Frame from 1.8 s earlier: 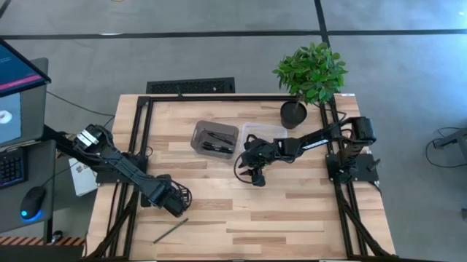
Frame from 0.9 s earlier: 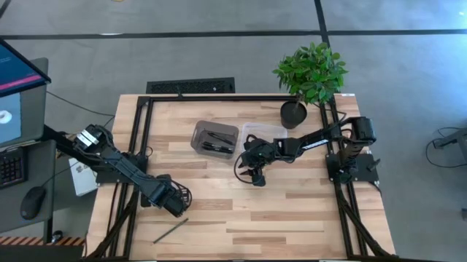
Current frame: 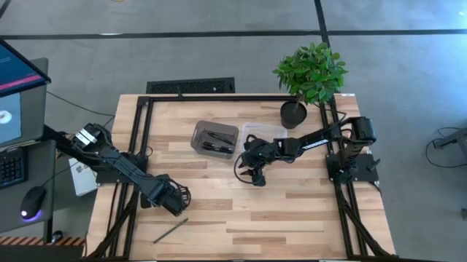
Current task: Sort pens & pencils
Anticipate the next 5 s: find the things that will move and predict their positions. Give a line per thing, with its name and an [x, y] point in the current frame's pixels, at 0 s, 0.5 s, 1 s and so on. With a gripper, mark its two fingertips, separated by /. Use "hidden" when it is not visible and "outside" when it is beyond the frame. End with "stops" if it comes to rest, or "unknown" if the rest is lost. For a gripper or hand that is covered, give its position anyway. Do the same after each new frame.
red pencil: hidden hidden [166, 187] [175, 185] [183, 188] [194, 189] [206, 190] [216, 183] [233, 166] [245, 154] [257, 144]
robot's left gripper: [167, 201]/[175, 199] [168, 200]/[173, 200] [170, 200]/[172, 200] [173, 199]/[173, 199] [175, 197]/[175, 197] [179, 195]/[180, 195] [196, 193]/[196, 194] [203, 184]/[203, 184] [222, 163]/[222, 164] [241, 142]/[241, 143] [248, 136]/[247, 136]
robot's right gripper: [240, 175]/[239, 168] [241, 175]/[239, 168] [241, 175]/[239, 168] [241, 175]/[239, 168] [241, 175]/[239, 168] [237, 187]/[234, 179] [234, 197]/[231, 189] [238, 197]/[235, 188] [258, 189]/[256, 180] [273, 184]/[272, 176] [273, 185]/[272, 177]

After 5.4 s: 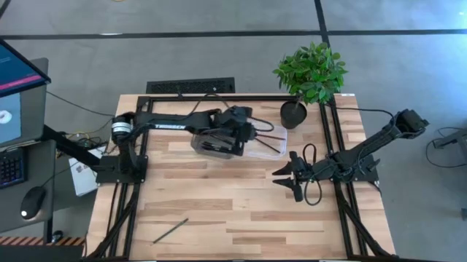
red pencil: [266, 136] [263, 143] [260, 143] [260, 142] [259, 142] [258, 143] stops
gray container with pens: [215, 140] [214, 140] [214, 140] [214, 140] [214, 140] [213, 140] [212, 140] [215, 149] [217, 159] [219, 169] [219, 169]
robot's left gripper: [257, 134]/[256, 135] [252, 138]/[251, 138] [250, 139]/[250, 139] [248, 135]/[248, 136] [248, 135]/[247, 136] [246, 136]/[245, 137] [247, 140]/[247, 141] [249, 139]/[248, 140] [247, 139]/[246, 140] [246, 140]/[246, 141] [250, 140]/[249, 141]

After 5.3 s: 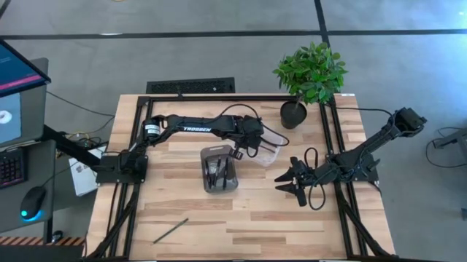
gray container with pens: [219, 169] [219, 169] [219, 169] [219, 169] [219, 169] [219, 169] [219, 169] [219, 169] [217, 164] [214, 156] [212, 152]
robot's left gripper: [249, 140]/[249, 142] [250, 141]/[249, 142] [249, 126]/[248, 131] [229, 112]/[231, 119] [210, 134]/[212, 140] [205, 162]/[208, 167] [222, 187]/[223, 193] [222, 197]/[223, 203] [213, 190]/[216, 195] [203, 178]/[207, 182] [194, 171]/[198, 175]
robot's right gripper: [275, 188]/[274, 181] [275, 188]/[275, 181] [275, 188]/[275, 181] [276, 188]/[275, 180] [274, 183]/[274, 175] [273, 181]/[273, 173] stops

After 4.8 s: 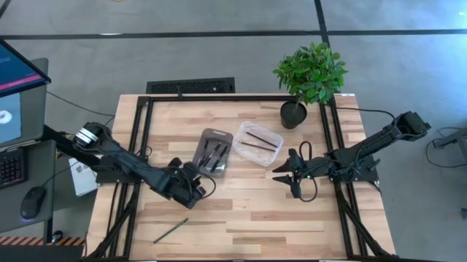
robot's left gripper: [198, 172]/[202, 176] [197, 185]/[200, 189] [191, 208]/[194, 212] [187, 215]/[191, 219] [183, 218]/[188, 223] [185, 218]/[189, 223] [184, 219]/[187, 224] [187, 219]/[190, 224] stops

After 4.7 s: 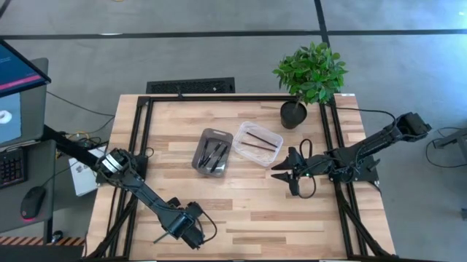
green pencil: [171, 231] [171, 232] [174, 227] [186, 207] [212, 176] [236, 153] [249, 148] [255, 149] stops
robot's left gripper: [186, 219]/[189, 223] [188, 220]/[188, 220] [189, 218]/[189, 218] [196, 199]/[196, 199] [220, 163]/[220, 164] [248, 146]/[248, 147] [263, 146]/[263, 146] [267, 149]/[267, 149] [265, 152]/[265, 152] [265, 147]/[264, 148] [265, 143]/[264, 146]
robot's right gripper: [271, 176]/[271, 168] [271, 176]/[271, 168] [271, 176]/[271, 168] [271, 176]/[271, 168] [272, 173]/[273, 167] [280, 167]/[282, 161] [282, 164]/[285, 159] stops

